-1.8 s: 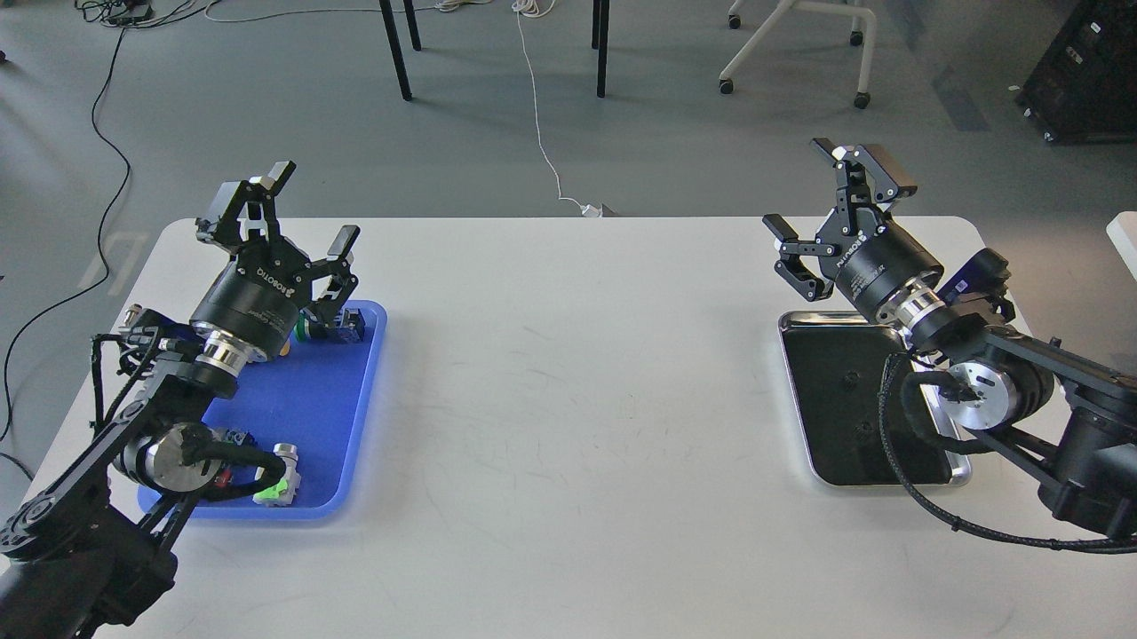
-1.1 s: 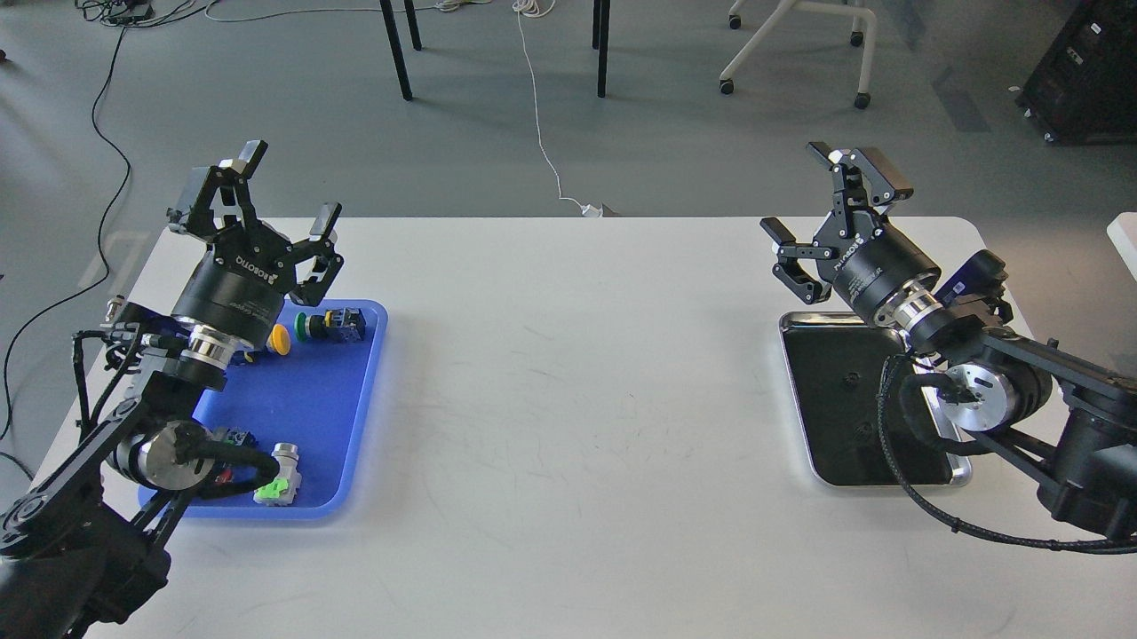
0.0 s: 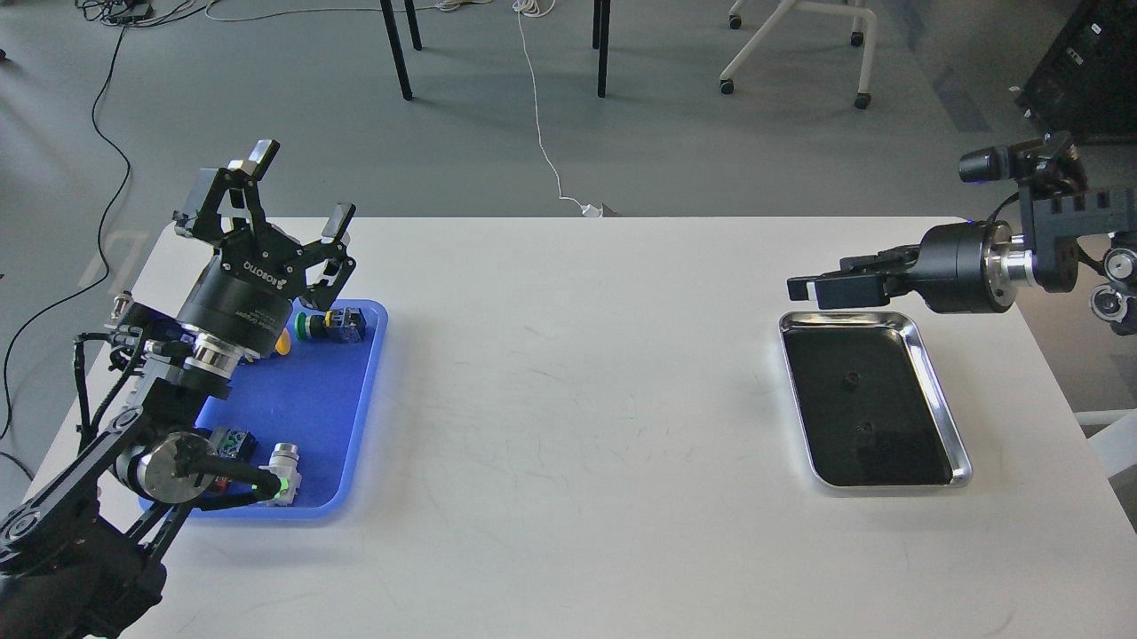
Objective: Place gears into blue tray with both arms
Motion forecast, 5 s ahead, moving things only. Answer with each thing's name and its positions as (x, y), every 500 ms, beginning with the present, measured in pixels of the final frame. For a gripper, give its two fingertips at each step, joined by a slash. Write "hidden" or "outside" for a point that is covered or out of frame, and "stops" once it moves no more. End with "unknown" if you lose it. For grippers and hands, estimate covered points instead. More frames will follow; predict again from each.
small black gear: (865, 428) (865, 428) (865, 428) (865, 428) (865, 428) (865, 428) (845, 406) (794, 377) (664, 388) (603, 404) (591, 424)
robot's right gripper: (786, 281)/(834, 267) (888, 420)/(922, 366) (878, 441)/(904, 394) (864, 442)/(883, 406) (850, 445)/(867, 410) (853, 441)/(862, 424) (854, 435)/(858, 427) (797, 368)/(801, 360) (641, 373)/(646, 366) (575, 414)/(580, 405) (571, 430)/(577, 420)

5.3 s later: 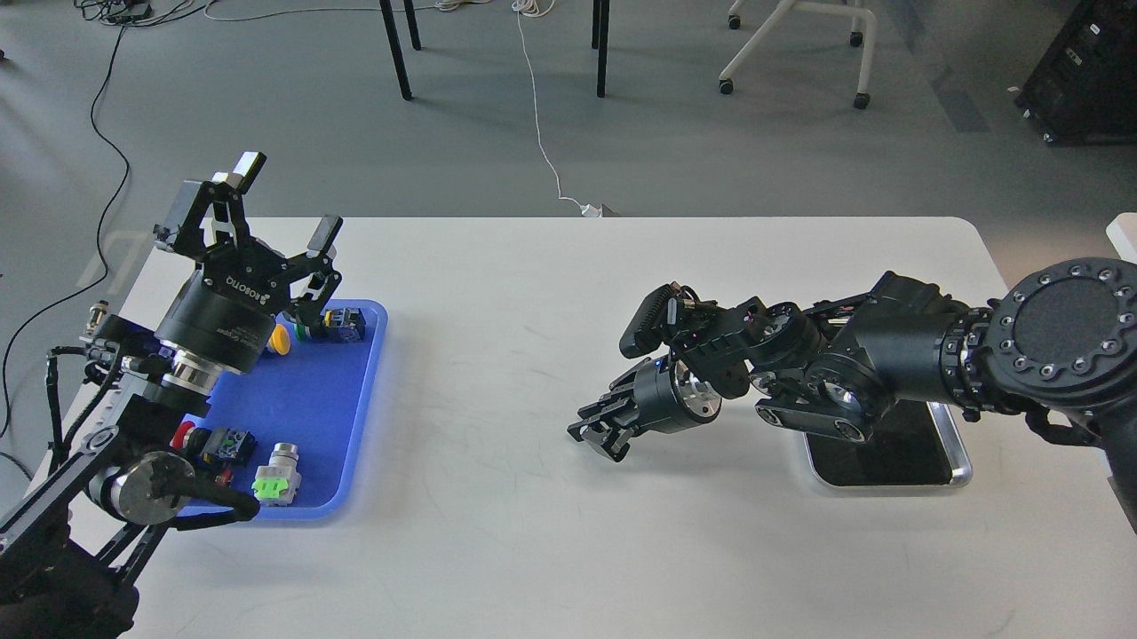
small black gear: (585, 435) (585, 435) (585, 435) (585, 435) (585, 435) (585, 435) (585, 435) (585, 435) (586, 436) (588, 437) (505, 383)
robot's left gripper: (257, 159)/(331, 217) (257, 160)/(331, 217) (265, 161)/(336, 219) (306, 165)/(362, 224) (577, 327)/(543, 318) (591, 441)/(562, 388) (606, 448)/(581, 401) (607, 453)/(585, 414) (599, 450)/(587, 429) (595, 446)/(591, 439) (511, 363)/(507, 355)
robot's right gripper: (576, 438)/(587, 419) (566, 439)/(598, 390) (609, 251)/(648, 273) (814, 176)/(773, 237) (920, 211)/(858, 266) (930, 226)/(869, 280) (928, 232)/(868, 287) (938, 232)/(877, 287) stops

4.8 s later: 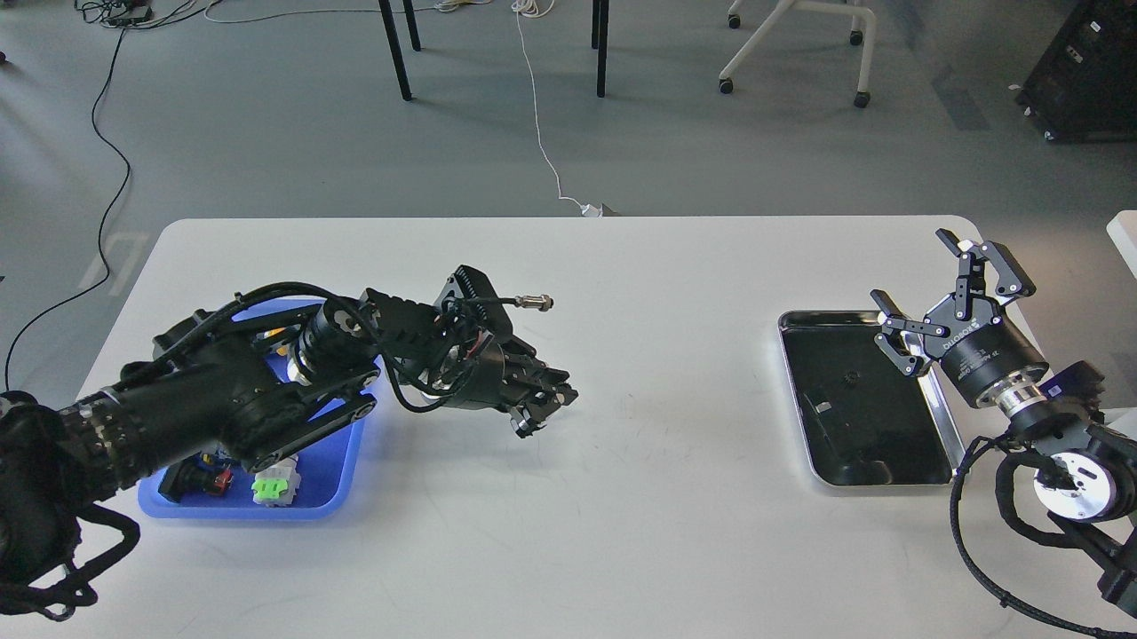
small black gear: (565, 392) (370, 362) (277, 389) (253, 390) stops
robot's left gripper: (567, 391)/(563, 383) (379, 361)/(374, 353) (286, 390)/(279, 382) (264, 396)/(241, 374) (324, 328)/(277, 301) (400, 138)/(411, 194) (331, 134)/(368, 195) (352, 165)/(394, 224) stops
robot's right gripper: (939, 234)/(878, 289) (931, 232)/(870, 287) (929, 230)/(869, 286) (929, 230)/(869, 286) (931, 229)/(870, 285) (920, 225)/(871, 287) (827, 251)/(863, 273) (856, 337)/(907, 303) (844, 397)/(887, 366) (824, 389)/(860, 363) (829, 393)/(857, 373)

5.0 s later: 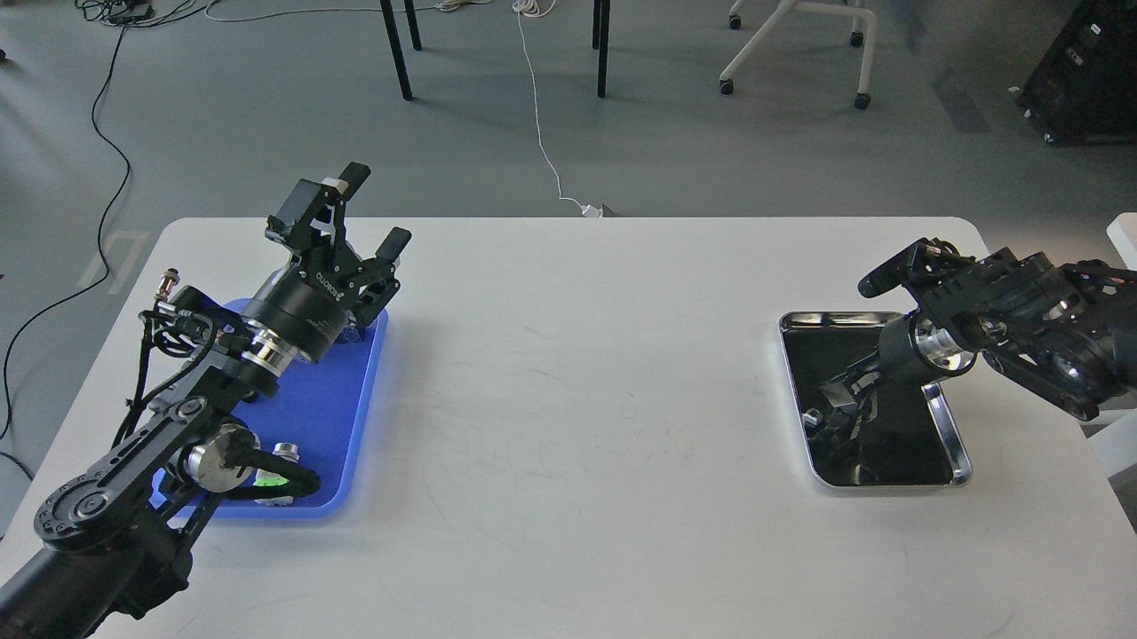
small black gear: (851, 378) (846, 380) (757, 378) (668, 376) (599, 390) (593, 418) stops
robot's left gripper: (359, 170)/(401, 229) (360, 170)/(402, 230) (360, 170)/(402, 230) (365, 171)/(407, 230) (357, 180)/(399, 238) (358, 181)/(399, 240) (359, 182)/(400, 241) (351, 180)/(393, 239) (401, 200)/(424, 254) (598, 389)/(558, 357) (601, 431)/(573, 377)
robot's right gripper: (830, 393)/(856, 374) (838, 388)/(849, 380) (834, 374)/(844, 367) (729, 335)/(738, 326) (595, 393)/(603, 383) (586, 424)/(594, 415) (577, 436)/(607, 403) (541, 356)/(588, 345) (728, 204)/(714, 265) (899, 230)/(839, 281) (916, 243)/(856, 294)

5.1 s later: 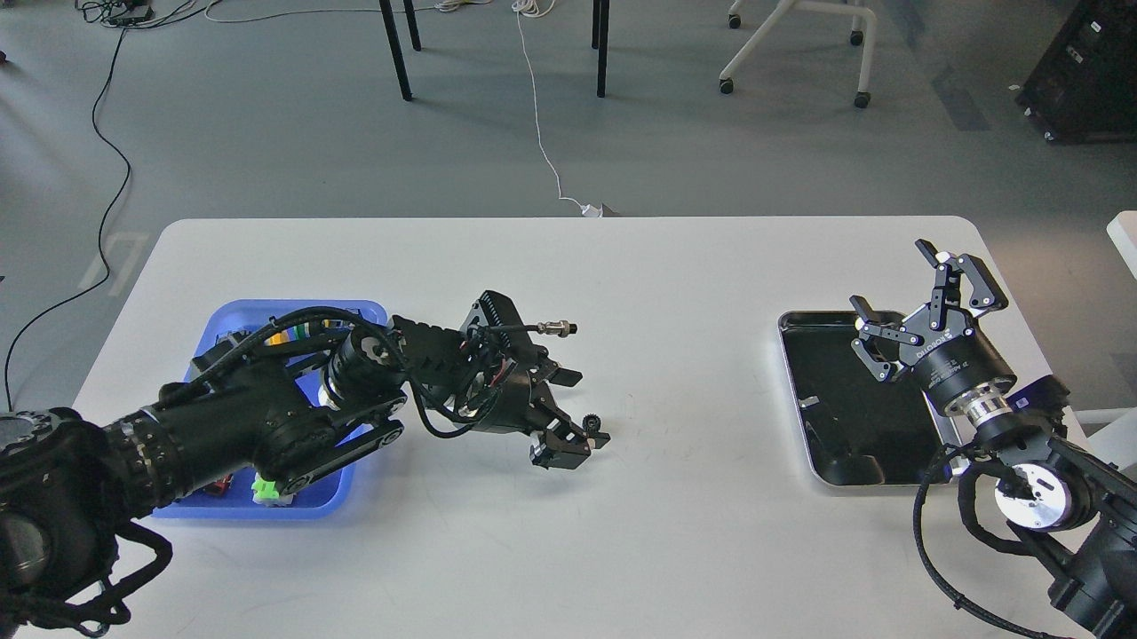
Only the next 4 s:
small black gear: (592, 424) (592, 424) (592, 424) (595, 413) (463, 352) (332, 374) (297, 402) stops
robot's left gripper: (606, 437)/(580, 386) (610, 444)/(587, 401) (613, 436)/(602, 416) (609, 425)/(604, 416) (463, 356)/(457, 345) (342, 379)/(334, 368) (316, 414)/(281, 376) (367, 267)/(318, 251) (358, 177)/(372, 226)
robot's right gripper: (918, 244)/(857, 294) (922, 246)/(862, 297) (923, 250)/(863, 300) (923, 250)/(863, 300) (921, 249)/(861, 300) (914, 247)/(854, 297) (916, 246)/(856, 297) (911, 231)/(849, 284) (851, 233)/(795, 290)

